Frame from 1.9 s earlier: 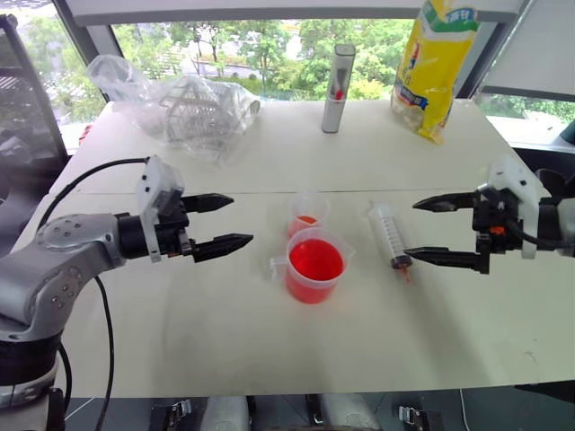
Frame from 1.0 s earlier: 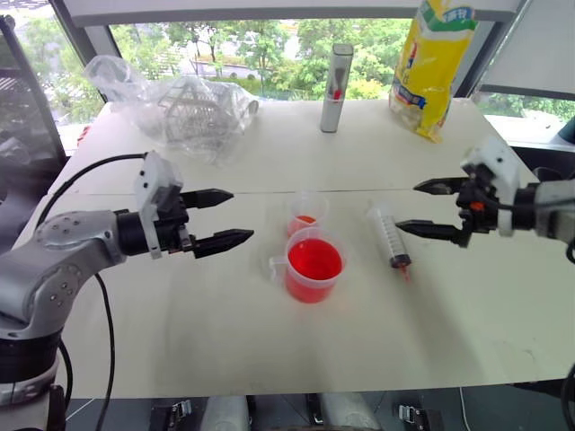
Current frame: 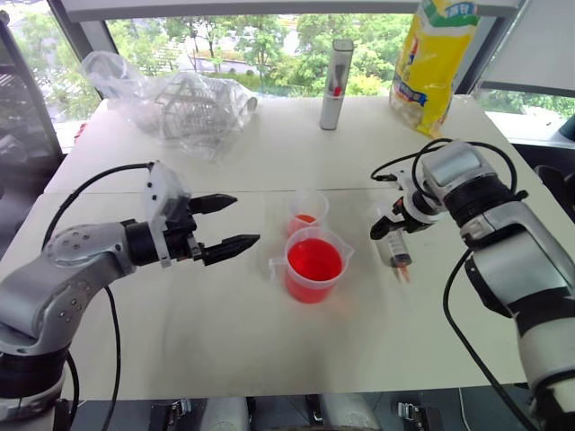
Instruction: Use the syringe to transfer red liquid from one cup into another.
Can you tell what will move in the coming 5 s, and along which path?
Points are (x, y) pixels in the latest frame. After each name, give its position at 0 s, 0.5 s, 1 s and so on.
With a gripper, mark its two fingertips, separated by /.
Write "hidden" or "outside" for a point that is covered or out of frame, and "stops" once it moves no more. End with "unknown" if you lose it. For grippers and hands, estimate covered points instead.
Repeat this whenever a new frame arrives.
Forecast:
clear plastic syringe: (388, 233) (391, 224) (362, 120) (323, 196) (312, 224) (311, 224) (312, 223) (315, 218) (316, 214) (316, 213) (314, 210)
left gripper: (238, 199)/(261, 236) (239, 193)/(262, 231) (264, 157)/(284, 200) (285, 144)/(298, 191) (306, 149)/(316, 193) (320, 175)/(324, 192) (326, 181)/(329, 188) (329, 173)/(331, 180) (331, 165)/(333, 172) (331, 163)/(333, 170) (284, 129)/(299, 157)
right gripper: (401, 213)/(371, 237) (395, 213)/(377, 225) (358, 117)/(336, 140) (319, 191)/(301, 212) (308, 216)/(294, 238) (307, 218)/(293, 240) (309, 216)/(295, 239) (312, 214)/(298, 235) stops

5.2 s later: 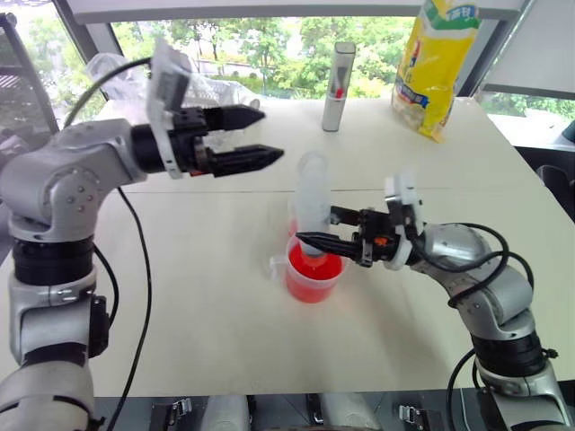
clear plastic syringe: (313, 209) (334, 104) (312, 145) (312, 148) (312, 152) (309, 158) (307, 164) (308, 158) (314, 136) (340, 125) (383, 188)
left gripper: (266, 115)/(285, 152) (240, 120)/(262, 152) (266, 82)/(292, 118) (312, 82)/(332, 107) (325, 94)/(330, 102) (323, 105)/(327, 112) (319, 116)/(323, 123) (313, 115)/(321, 125) (273, 100)/(299, 125) (246, 125)/(273, 150) (250, 151)/(277, 177)
right gripper: (310, 211)/(295, 233) (328, 117)/(308, 137) (307, 146)/(294, 163) (308, 150)/(295, 166) (308, 154)/(294, 170) (306, 157)/(293, 173) (305, 159)/(291, 175) (306, 153)/(292, 169) (310, 131)/(295, 148) (340, 118)/(322, 134) (387, 179)/(366, 195)

